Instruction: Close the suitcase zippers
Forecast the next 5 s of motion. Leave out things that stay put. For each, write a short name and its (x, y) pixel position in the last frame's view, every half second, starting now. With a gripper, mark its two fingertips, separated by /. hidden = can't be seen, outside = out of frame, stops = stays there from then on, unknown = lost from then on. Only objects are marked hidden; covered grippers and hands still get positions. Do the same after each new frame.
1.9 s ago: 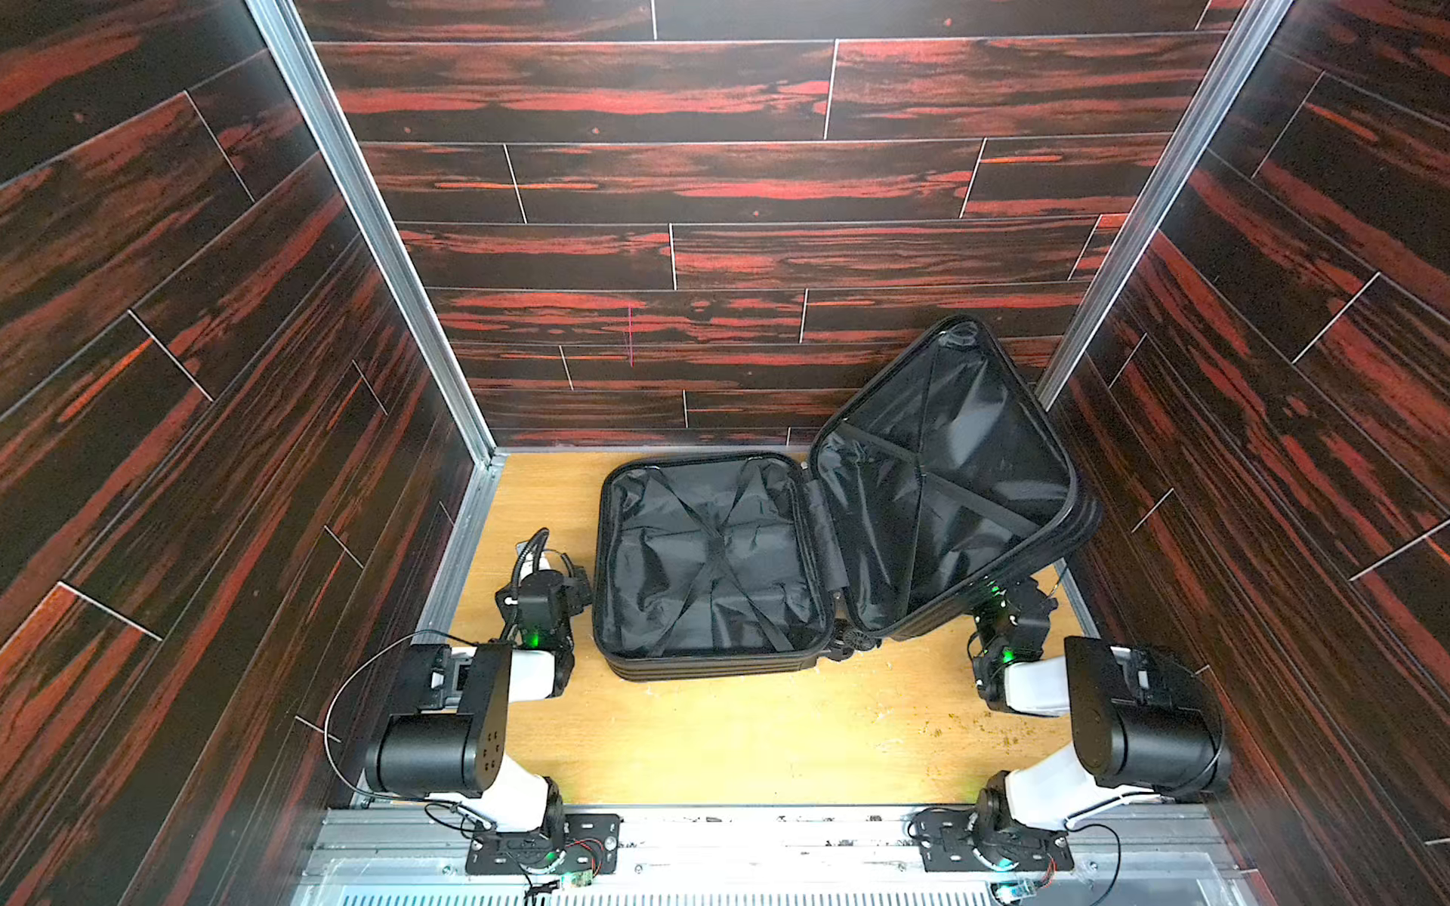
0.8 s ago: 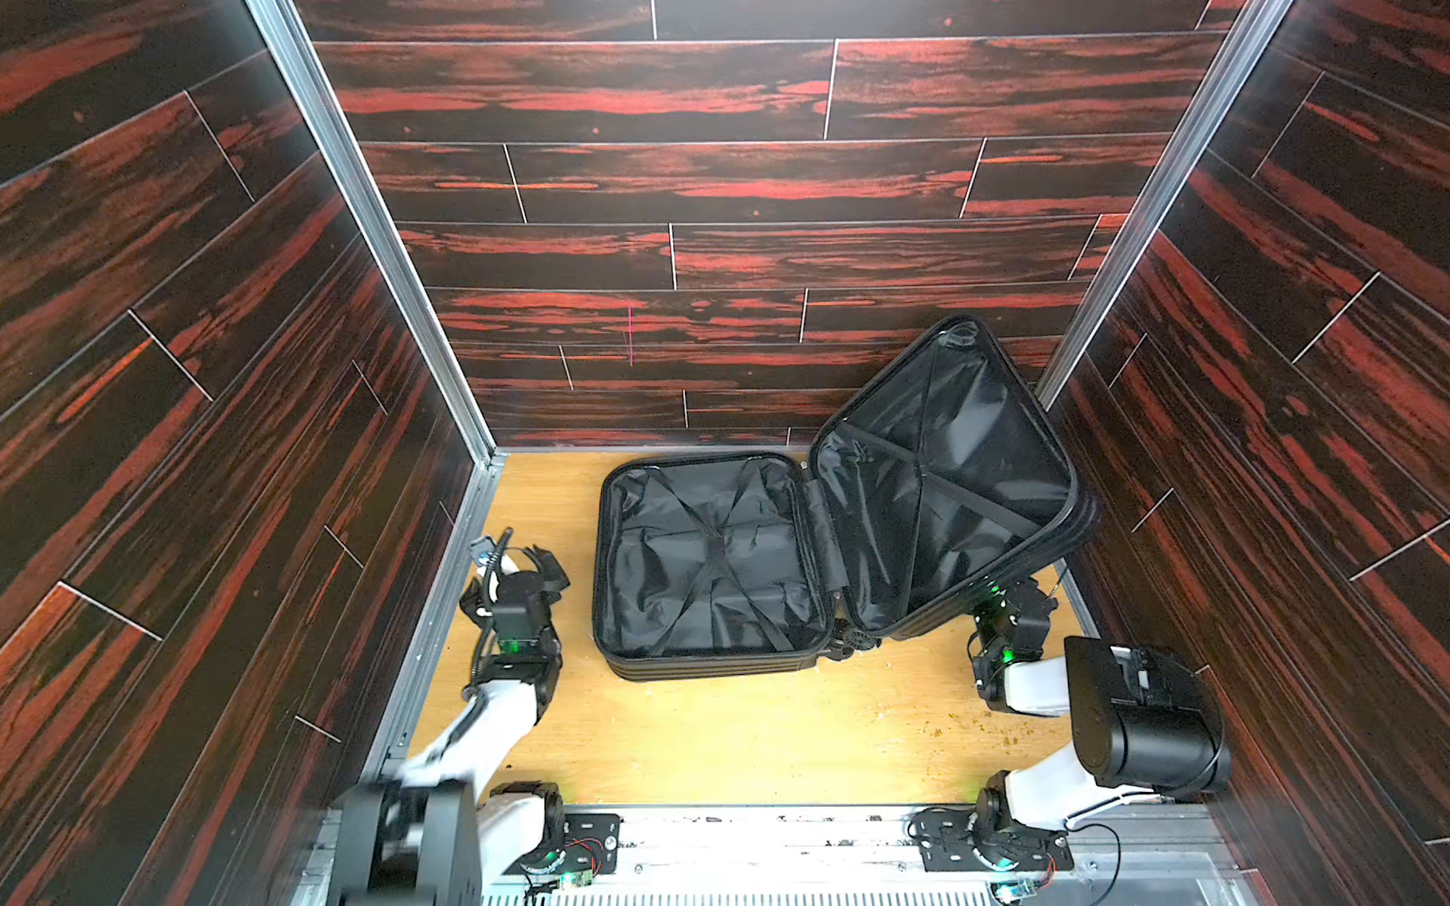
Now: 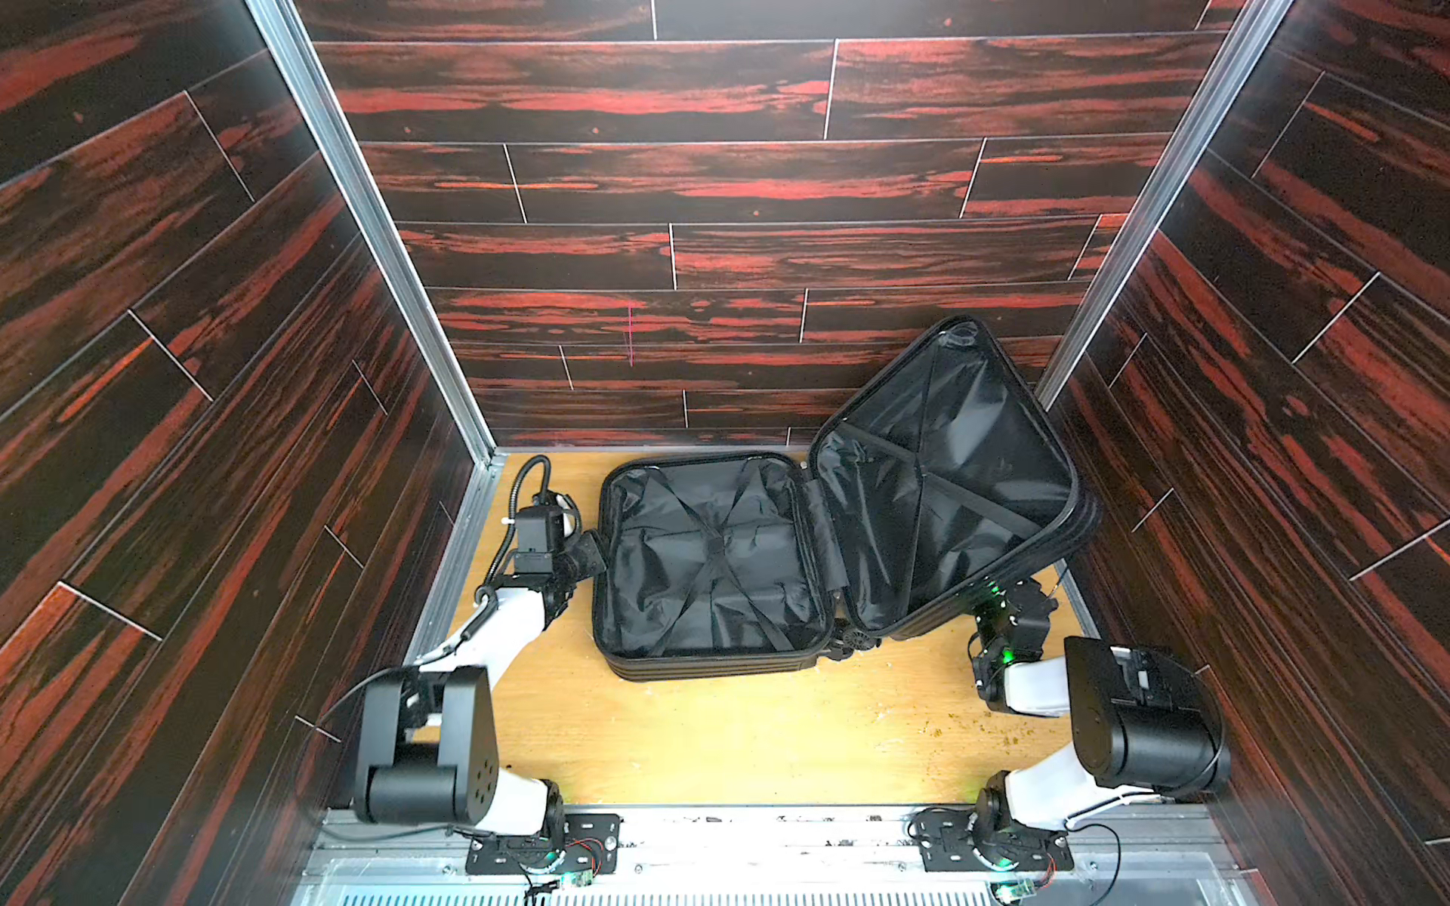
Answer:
black hard-shell suitcase: (838, 525) (836, 528) (751, 548) (697, 559) (690, 558) (683, 557) (675, 554) (657, 546) (626, 531) (634, 541) (643, 550)
left gripper: (603, 562)/(598, 539) (605, 559)/(600, 539) (547, 524)/(535, 509) (512, 498)/(496, 486) (511, 485)/(495, 473) (510, 471)/(494, 460) (560, 454)/(541, 444) (626, 441)/(606, 432) (701, 466)/(682, 457) (750, 503)/(732, 496) (761, 541)/(743, 535)
right gripper: (990, 575)/(1013, 569) (990, 578)/(1013, 569) (979, 572)/(997, 554) (961, 565)/(975, 543) (935, 558)/(943, 537) (909, 550)/(910, 531) (864, 566)/(868, 547) (809, 584)/(816, 565) (768, 588)/(774, 569) (764, 598)/(771, 578) (816, 587)/(822, 566)

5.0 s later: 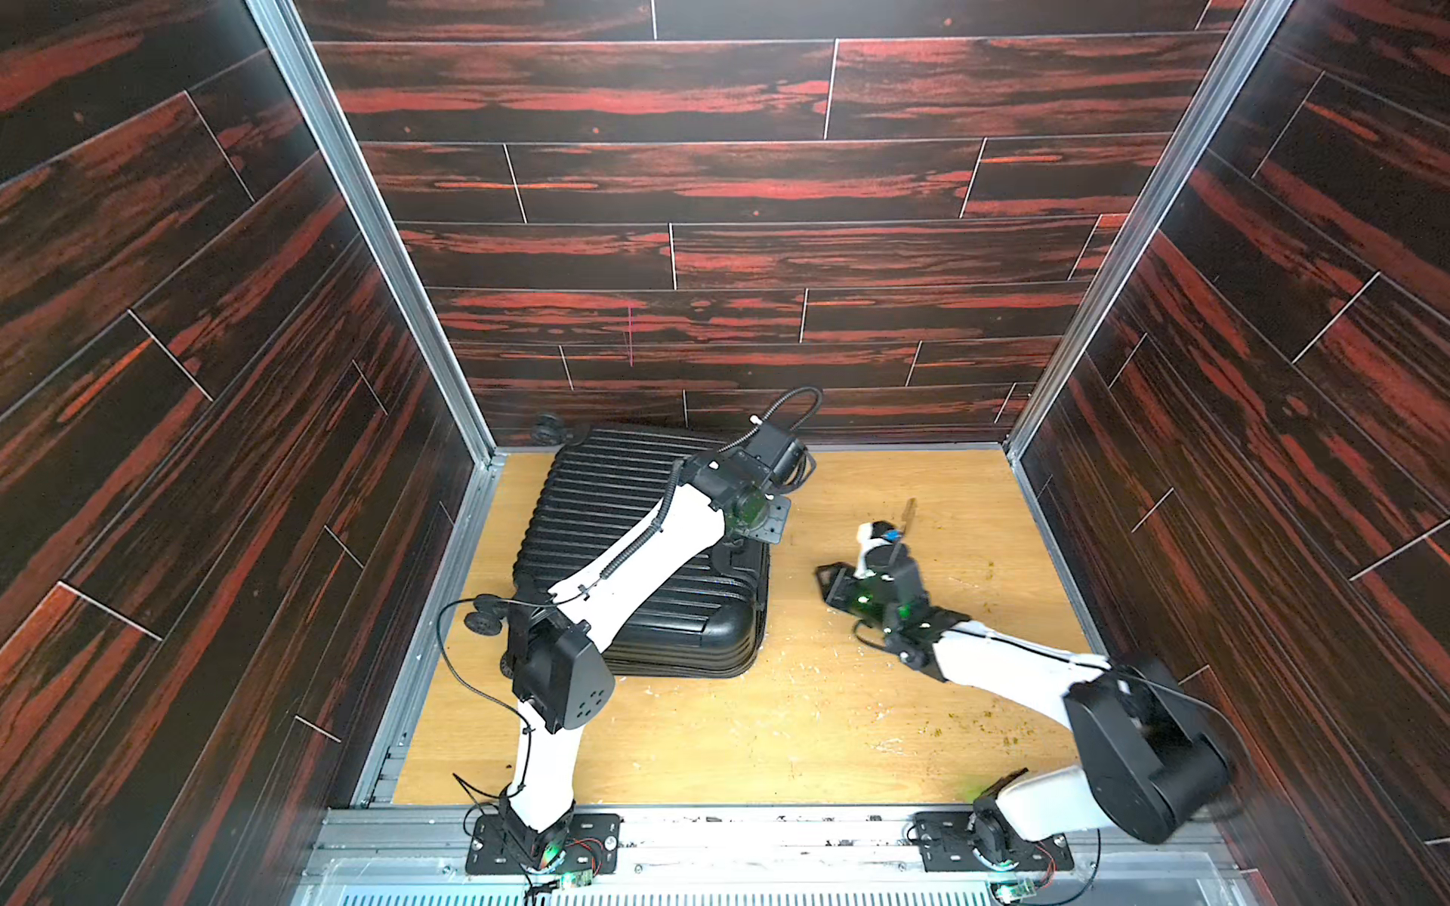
black hard-shell suitcase: (643, 550) (643, 550) (652, 537) (711, 547) (746, 553) (752, 544) (711, 541) (689, 538) (684, 539) (710, 563) (725, 558)
left gripper: (761, 541)/(743, 535) (766, 548)/(748, 541) (770, 553)/(752, 546) (764, 590)/(746, 591) (754, 620)/(735, 622) (754, 614)/(736, 616) (661, 614)/(646, 607) (656, 610)/(640, 601) (666, 615)/(648, 604) (643, 609)/(630, 592) (637, 558)/(632, 538)
right gripper: (816, 587)/(822, 566) (847, 589)/(854, 569) (881, 584)/(886, 564) (919, 586)/(925, 566) (909, 584)/(913, 568) (884, 596)/(886, 578) (831, 616)/(831, 600) (807, 607)/(807, 591) (833, 587)/(833, 569) (897, 568)/(897, 549) (881, 583)/(881, 565)

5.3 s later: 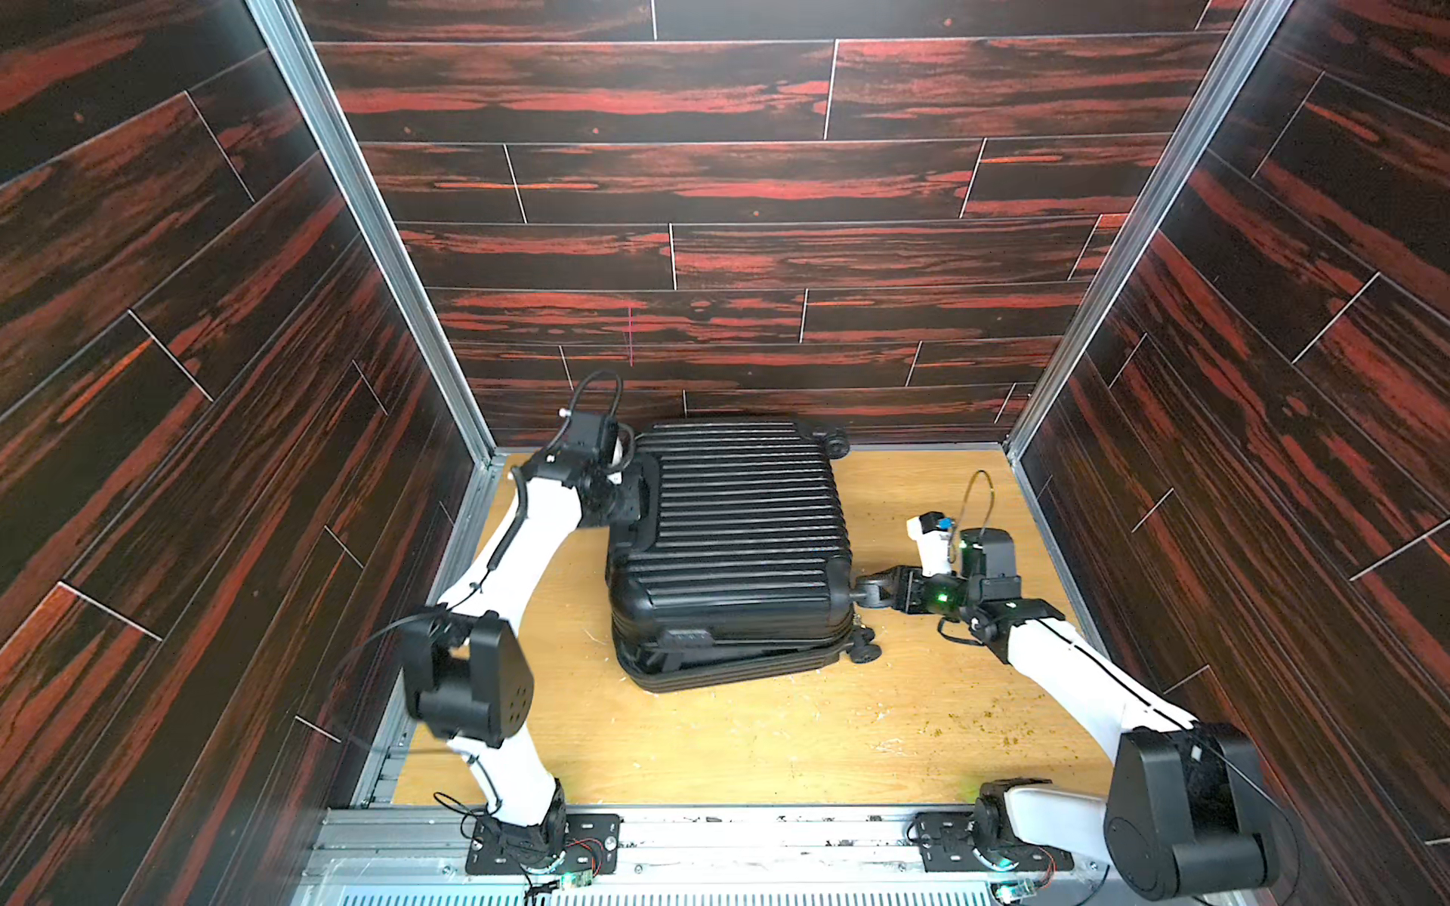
black hard-shell suitcase: (732, 550) (708, 543) stops
left gripper: (637, 521)/(637, 501) (621, 507)/(625, 487) (612, 523)/(616, 503) (611, 523)/(616, 503) (609, 523)/(614, 503) (609, 523)/(613, 503) (609, 517)/(613, 495) (643, 536)/(654, 508) (726, 617)/(750, 588) (789, 664)/(801, 647) (815, 648)/(825, 631)
right gripper: (859, 598)/(859, 580) (826, 613)/(826, 595) (830, 625)/(832, 608) (831, 643)/(838, 631) (822, 650)/(829, 638) stops

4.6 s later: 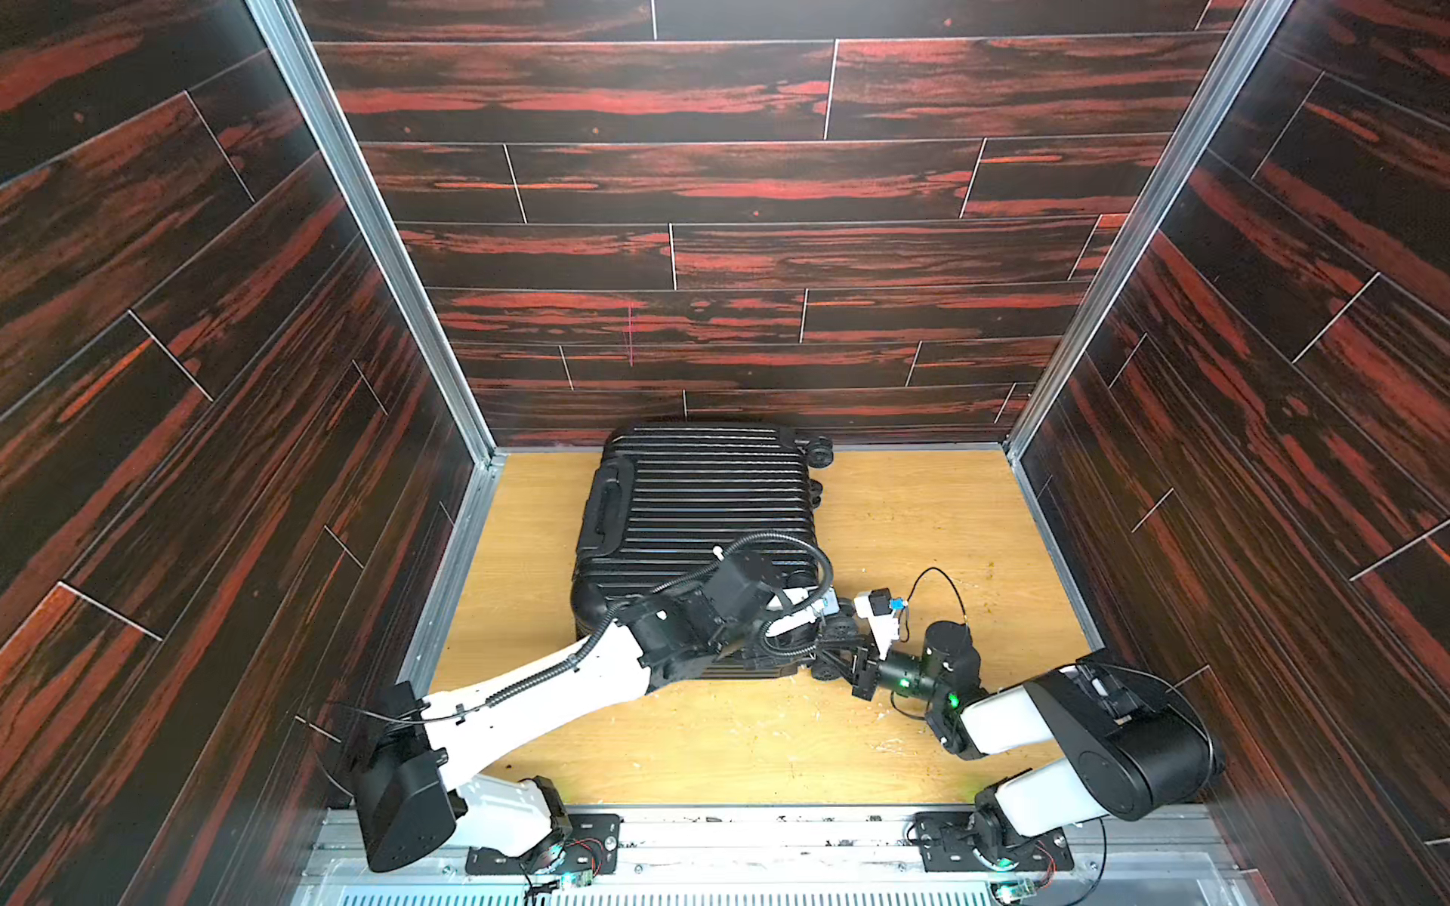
left gripper: (797, 664)/(809, 648) (818, 646)/(828, 629) (821, 623)/(831, 603) (771, 586)/(785, 562) (677, 599)/(688, 576) (651, 614)/(660, 593) (646, 620)/(653, 600) (644, 622)/(651, 602) (632, 588)/(634, 564) (623, 550)/(621, 526) (617, 526)/(615, 505)

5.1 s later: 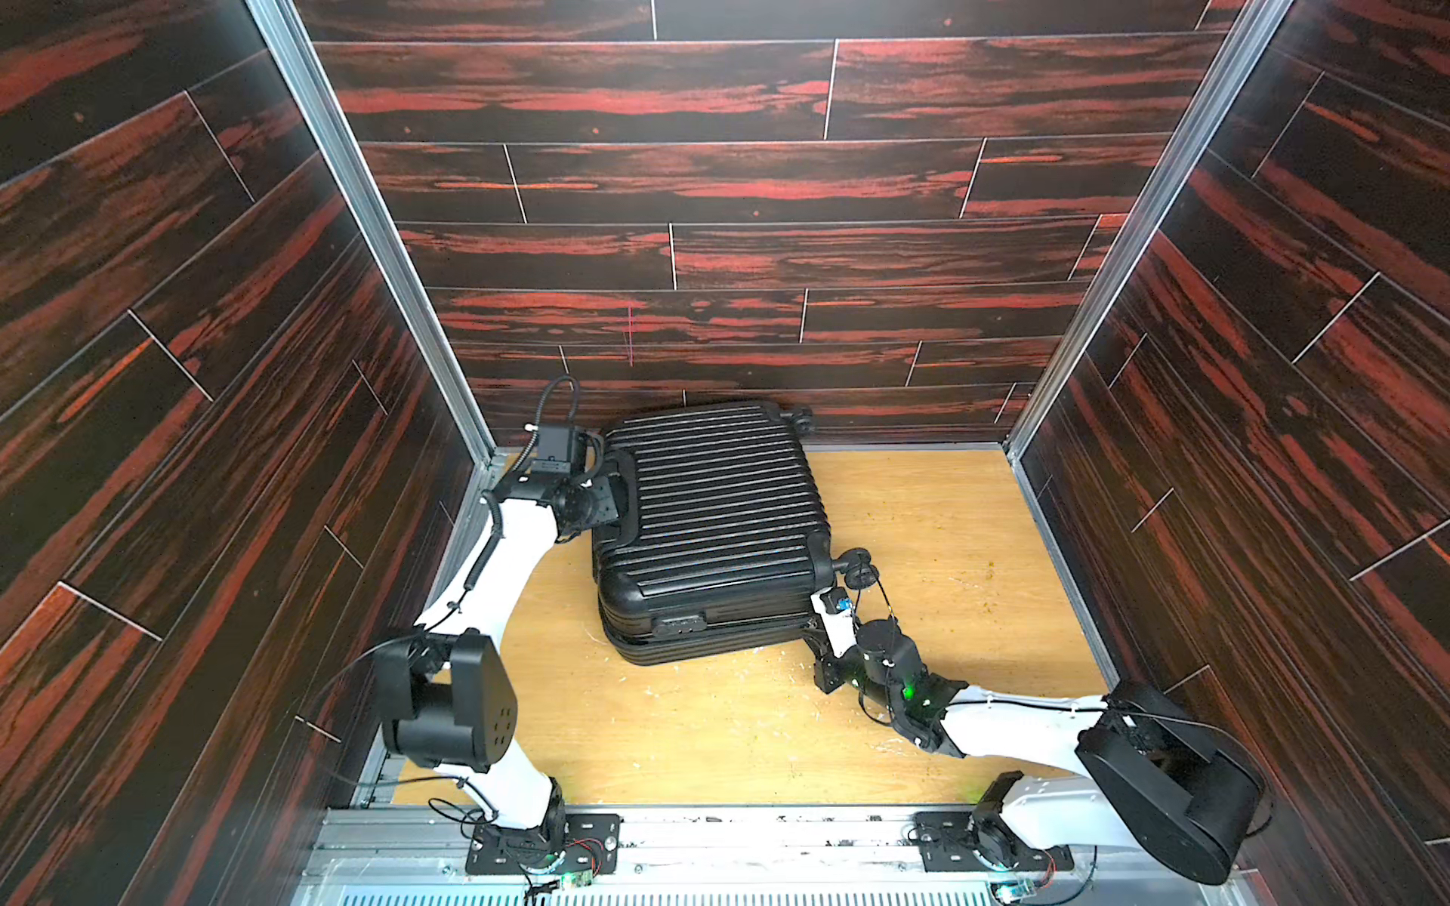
left gripper: (616, 521)/(614, 501) (623, 521)/(621, 501) (629, 548)/(621, 530) (634, 589)/(623, 571) (648, 600)/(634, 584) (650, 591)/(634, 575) (659, 564)/(643, 553) (661, 612)/(639, 612) (671, 600)/(648, 598) (680, 603)/(659, 601) (687, 604)/(667, 602)
right gripper: (802, 636)/(811, 627) (804, 632)/(813, 623) (788, 637)/(795, 629) (759, 652)/(766, 646) (743, 666)/(750, 659) (770, 664)/(777, 657) (818, 627)/(825, 621) (827, 625)/(834, 618) stops

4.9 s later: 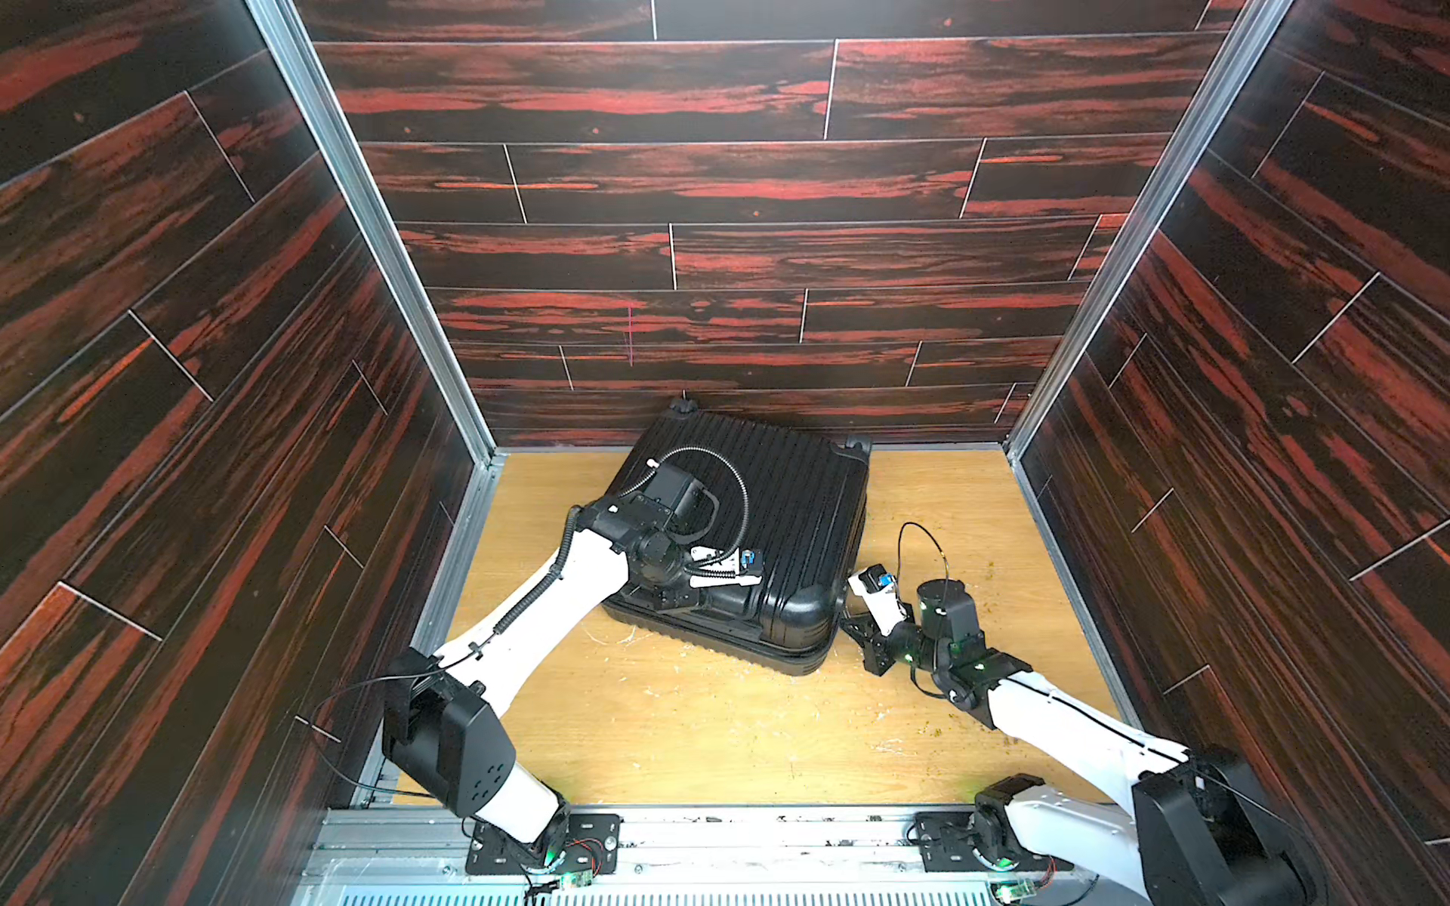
black hard-shell suitcase: (736, 535) (728, 526) (722, 520) (721, 519) (721, 519) (724, 519) (743, 523) (749, 520) (753, 518) (759, 515) (766, 513)
left gripper: (686, 605)/(666, 602) (693, 597)/(673, 596) (701, 593)/(681, 595) (702, 593)/(681, 597) (712, 590)/(692, 595) (733, 587)/(713, 592) (773, 584)/(752, 593) (795, 573)/(776, 583) (814, 561)/(796, 572) (829, 552)/(811, 563) (841, 544)/(823, 556)
right gripper: (836, 623)/(843, 616) (818, 634)/(825, 627) (802, 639)/(808, 632) (792, 637)/(799, 630) (791, 636)/(797, 630) (792, 635)/(799, 628) (797, 632)/(804, 625) (792, 627)/(798, 621) (782, 626)/(789, 619) (764, 634)/(771, 627) (746, 643)/(752, 636)

